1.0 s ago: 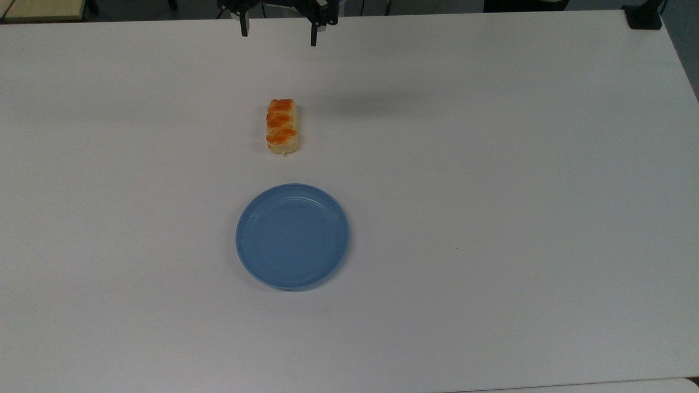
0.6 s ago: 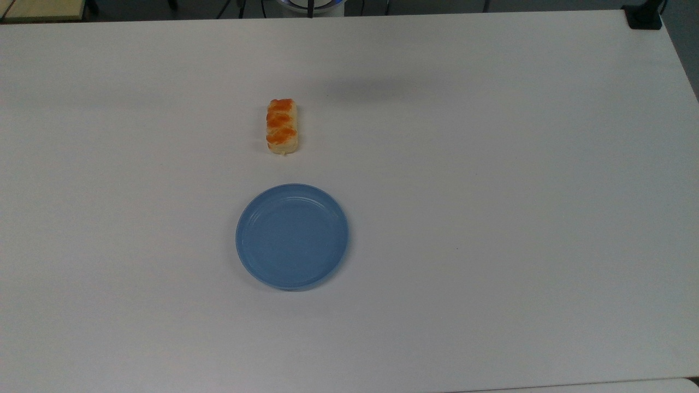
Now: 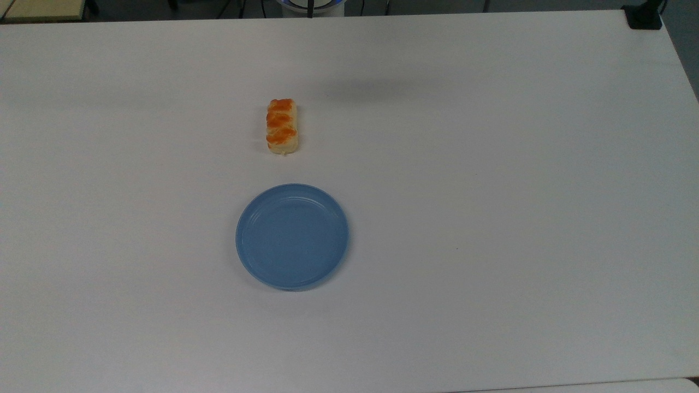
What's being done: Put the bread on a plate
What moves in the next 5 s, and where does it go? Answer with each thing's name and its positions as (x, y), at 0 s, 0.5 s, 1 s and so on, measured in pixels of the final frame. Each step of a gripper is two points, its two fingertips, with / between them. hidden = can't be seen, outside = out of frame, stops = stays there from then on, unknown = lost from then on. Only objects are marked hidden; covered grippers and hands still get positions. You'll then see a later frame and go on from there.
gripper: (243, 3)/(306, 12) (246, 3)/(310, 11) (247, 3)/(310, 11) outside/(312, 5) outside (261, 38)/(313, 44) (256, 77)/(303, 83) (257, 105)/(302, 109) (258, 119)/(301, 123) (270, 125)/(289, 127) (264, 118)/(285, 120)

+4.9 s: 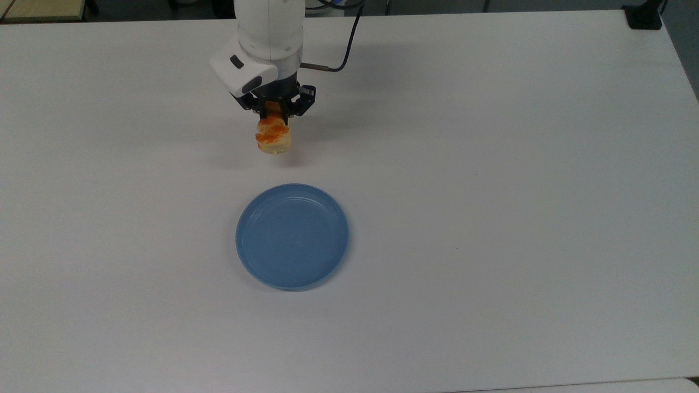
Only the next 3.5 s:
golden bread roll: (274, 124) (276, 148) (293, 199) (296, 225) (301, 234) stops
gripper: (264, 120)/(284, 122) (265, 141)/(289, 145) (285, 191)/(307, 197) (288, 213)/(313, 220) (267, 206)/(317, 222) (255, 192)/(308, 211) (230, 24)/(296, 41) outside

